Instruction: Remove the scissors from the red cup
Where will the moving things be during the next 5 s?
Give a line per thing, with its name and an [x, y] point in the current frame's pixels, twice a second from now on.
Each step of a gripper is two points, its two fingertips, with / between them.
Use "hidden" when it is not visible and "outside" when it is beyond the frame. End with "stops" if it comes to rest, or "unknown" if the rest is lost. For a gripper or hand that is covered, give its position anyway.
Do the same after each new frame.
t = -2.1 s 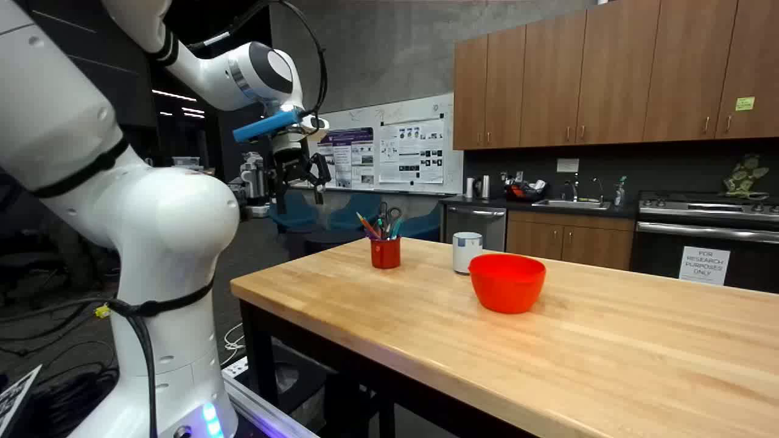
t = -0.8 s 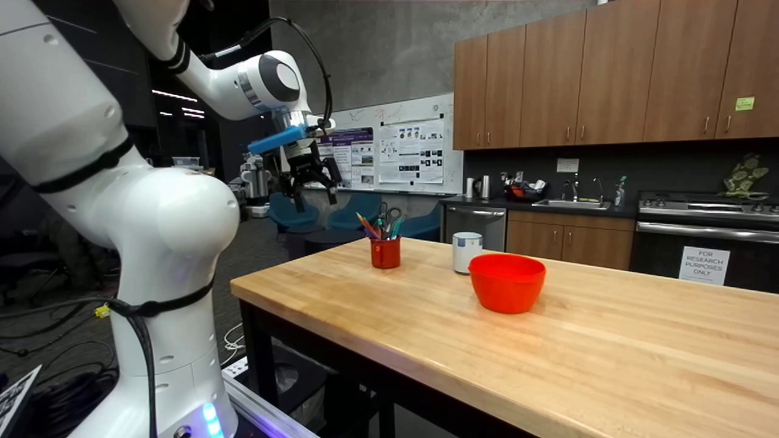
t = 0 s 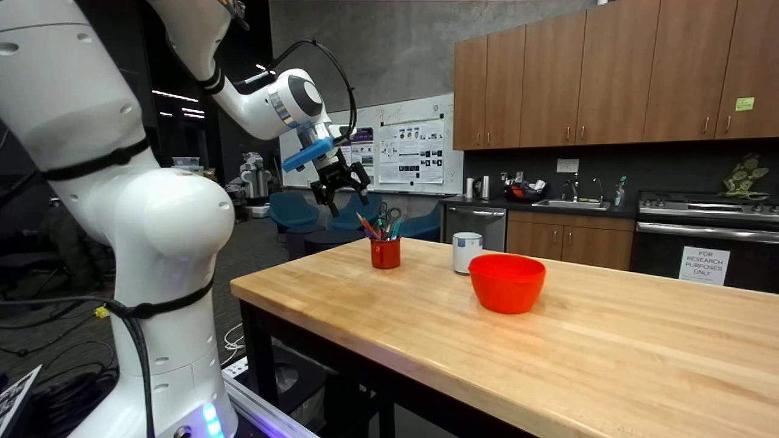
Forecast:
black robot gripper: [336, 215]/[366, 204] [351, 215]/[379, 204] [358, 214]/[384, 203] [356, 211]/[381, 202] [362, 211]/[382, 201] [373, 212]/[391, 201] [381, 217]/[396, 207] [385, 217]/[395, 210] [388, 217]/[393, 213] [385, 214]/[390, 210] [380, 204]/[385, 201]

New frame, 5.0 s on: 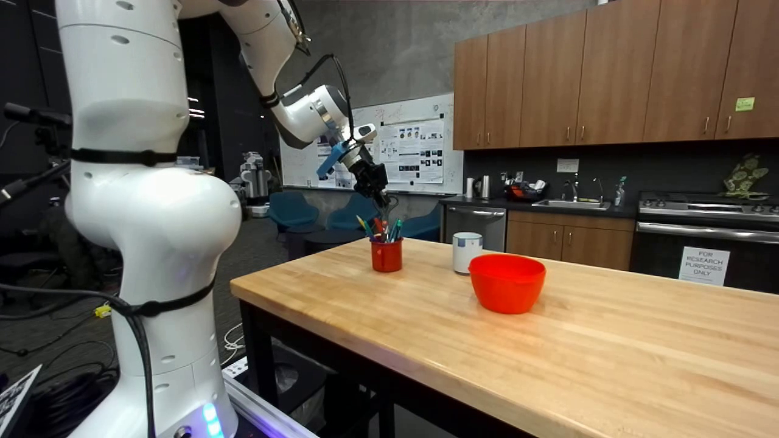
black-handled scissors: [385, 220] [380, 205] [377, 203] [376, 210] [382, 232] stops
black robot gripper: [380, 204]/[385, 201] [373, 192]/[378, 188] [370, 190]/[375, 186] [370, 193]/[375, 190] [371, 193]/[376, 191] [364, 197]/[377, 191] [352, 201]/[374, 190] [355, 208]/[374, 198] [363, 210]/[374, 204] stops

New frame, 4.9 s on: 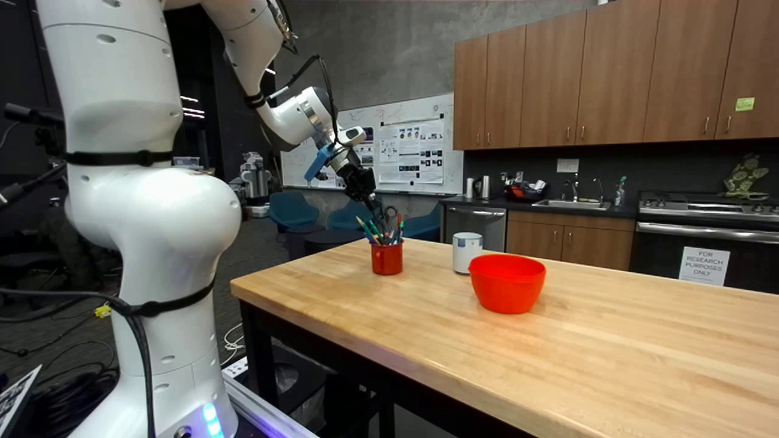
black-handled scissors: [386, 231] [382, 219] [374, 196] [349, 184] [320, 193] [306, 219] [306, 239] [312, 246] [321, 248] [320, 256] [318, 262]
black robot gripper: [369, 209]/[374, 206] [365, 196]/[370, 192] [356, 174]/[361, 171] [331, 163]/[336, 159] [303, 171]/[309, 168] [295, 194]/[301, 192] [298, 214]/[304, 211] [308, 221]/[314, 218] [320, 223]/[325, 221] [323, 225]/[336, 219] [318, 221]/[342, 214]

